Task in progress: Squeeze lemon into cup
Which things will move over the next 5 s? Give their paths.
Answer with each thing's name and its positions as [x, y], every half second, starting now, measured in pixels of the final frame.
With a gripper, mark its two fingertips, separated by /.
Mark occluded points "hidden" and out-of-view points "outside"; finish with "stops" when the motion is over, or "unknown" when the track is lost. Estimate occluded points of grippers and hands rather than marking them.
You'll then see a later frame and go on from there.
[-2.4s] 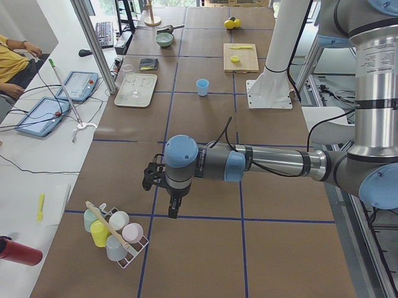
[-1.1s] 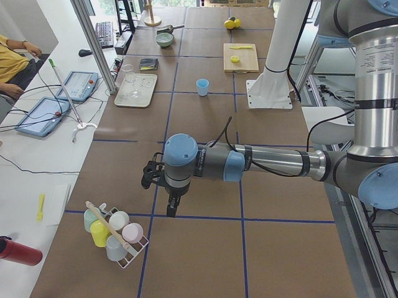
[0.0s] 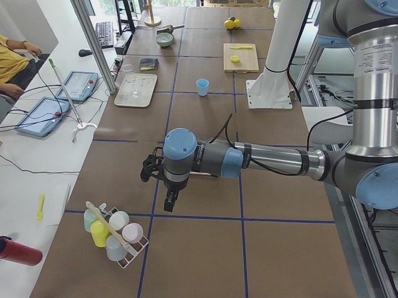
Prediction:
robot's left gripper: [169, 206]/[177, 185] [163, 197]/[173, 177] [152, 187]/[165, 170] [157, 198]/[169, 180] [167, 205]/[177, 185] [167, 203]/[178, 183] [167, 201]/[178, 181] [169, 200]/[179, 180] stops
robot's right gripper: [203, 7]/[203, 3] [201, 7]/[201, 2] [196, 4]/outside [196, 6]/[193, 1] [201, 23]/[198, 17] [217, 46]/[214, 39] [231, 60]/[229, 53] [233, 59]/[231, 52] [234, 61]/[232, 54] stops

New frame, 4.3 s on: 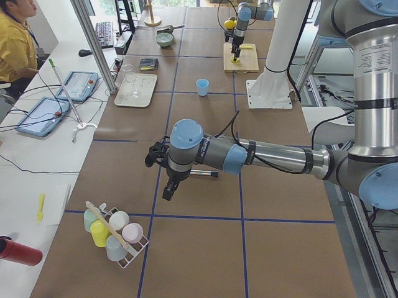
lemon slice: [235, 59] [235, 59] [235, 59] [234, 59] [234, 60] [234, 58] [233, 57] [229, 57] [222, 59] [215, 60] [210, 65]
lemon slice: [235, 60] [235, 60] [235, 60] [234, 60] [234, 61] [234, 60] [232, 58] [231, 62] [229, 70] [227, 78] [227, 80]
robot's right gripper: [234, 62]/[232, 55] [235, 62]/[233, 55] [235, 63]/[233, 56] [234, 65]/[232, 59] [233, 64]/[232, 59] [233, 64]/[232, 59] [232, 62]/[231, 57] [230, 62]/[229, 58] [224, 63]/[224, 59] [209, 63]/[210, 60] [197, 70]/[198, 66]

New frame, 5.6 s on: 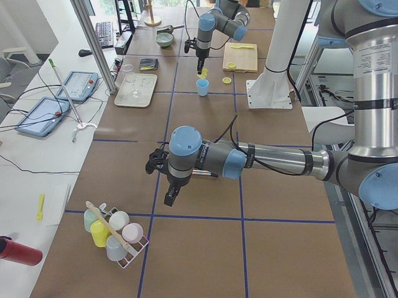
lemon slice: [204, 72] [207, 80] [211, 86] [215, 90] [218, 94] stops
robot's left gripper: [171, 203]/[181, 183] [170, 204]/[180, 184] [170, 204]/[180, 184] [170, 205]/[180, 185] [169, 204]/[179, 184] [163, 200]/[174, 181] [142, 182]/[159, 167] [150, 160]/[163, 145] [165, 163]/[171, 148] [174, 176]/[177, 165] [177, 178]/[181, 167]
robot's right gripper: [200, 75]/[200, 73] [203, 78]/[204, 74] [203, 79]/[204, 70] [201, 77]/[202, 67] [193, 61]/[192, 52] [186, 41]/[184, 33] [192, 27]/[190, 19] [198, 11]/[196, 5] [203, 7]/[202, 1] stops

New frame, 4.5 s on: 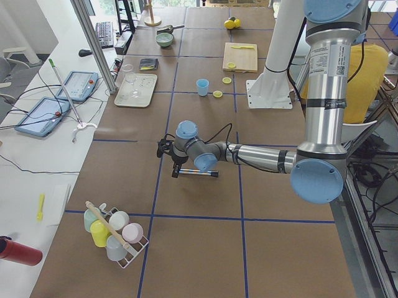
steel muddler with black tip: [197, 173] [197, 173] [197, 173] [197, 172] [197, 170] [197, 168] [184, 144] [169, 115] [165, 83] [178, 71] [194, 62]
robot's left gripper: [174, 176]/[177, 164] [177, 178]/[180, 167] [180, 177]/[183, 166] [181, 177]/[184, 167] [182, 175]/[184, 170] [182, 171]/[183, 167] [176, 152]/[179, 148] [155, 106]/[158, 103] [153, 70]/[157, 68] [173, 50]/[177, 48] [189, 51]/[193, 49]

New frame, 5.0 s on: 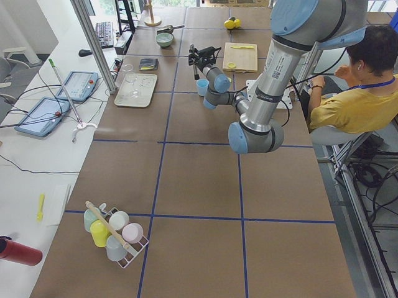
steel muddler with black tip: [195, 62] [199, 67] [202, 72] [200, 69] [195, 58] [190, 48] [180, 65] [170, 87] [168, 107] [180, 123] [191, 140]
robot's left gripper: [189, 51]/[193, 49] [195, 54]/[200, 53] [198, 63]/[202, 61] [199, 62]/[203, 61] [194, 49]/[198, 48] [187, 35]/[192, 33] [171, 46]/[175, 45] [153, 75]/[157, 74] [152, 104]/[155, 102] [166, 135]/[168, 132] [175, 150]/[176, 146]

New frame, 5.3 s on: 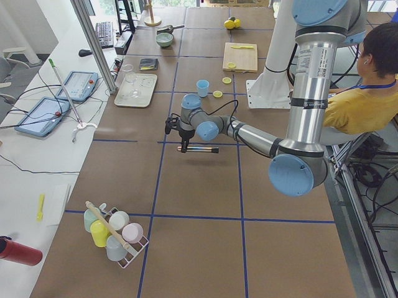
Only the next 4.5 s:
robot's left gripper: [182, 152]/[183, 149] [188, 150]/[189, 147] [187, 151]/[188, 147] [187, 153]/[188, 147] [175, 151]/[181, 139] [154, 162]/[165, 150] [155, 193]/[167, 176] [175, 208]/[181, 186] stops

